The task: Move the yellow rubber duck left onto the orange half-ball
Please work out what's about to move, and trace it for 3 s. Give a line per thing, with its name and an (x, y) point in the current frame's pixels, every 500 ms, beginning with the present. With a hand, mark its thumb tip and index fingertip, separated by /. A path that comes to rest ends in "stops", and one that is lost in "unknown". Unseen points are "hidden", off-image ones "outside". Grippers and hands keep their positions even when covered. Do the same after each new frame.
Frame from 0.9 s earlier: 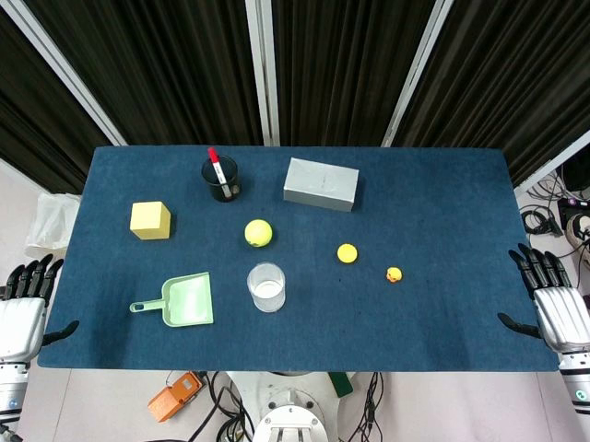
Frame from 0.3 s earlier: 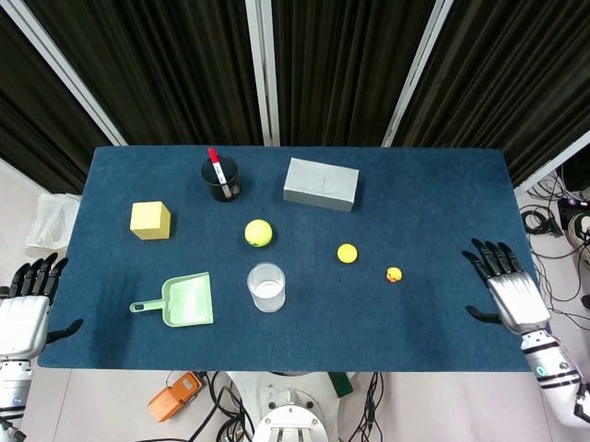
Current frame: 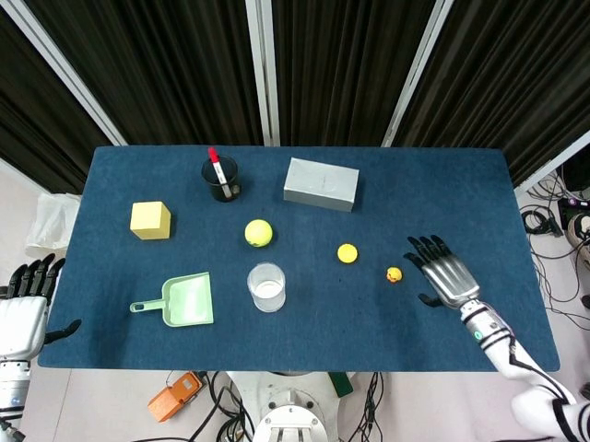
yellow rubber duck: (394, 274) (394, 274) (392, 275) (369, 261) (351, 253) stops
left robot hand: (80, 321)/(64, 260) (76, 324)/(57, 263) (72, 326)/(53, 264) (72, 324)/(54, 263) (70, 327)/(51, 265) (71, 325)/(53, 263) (73, 321)/(54, 260)
right robot hand: (419, 296)/(405, 255) (404, 285)/(393, 257) (397, 283)/(389, 262) (373, 268)/(365, 247) (356, 261)/(348, 239) (361, 258)/(350, 234) (387, 250)/(372, 211)

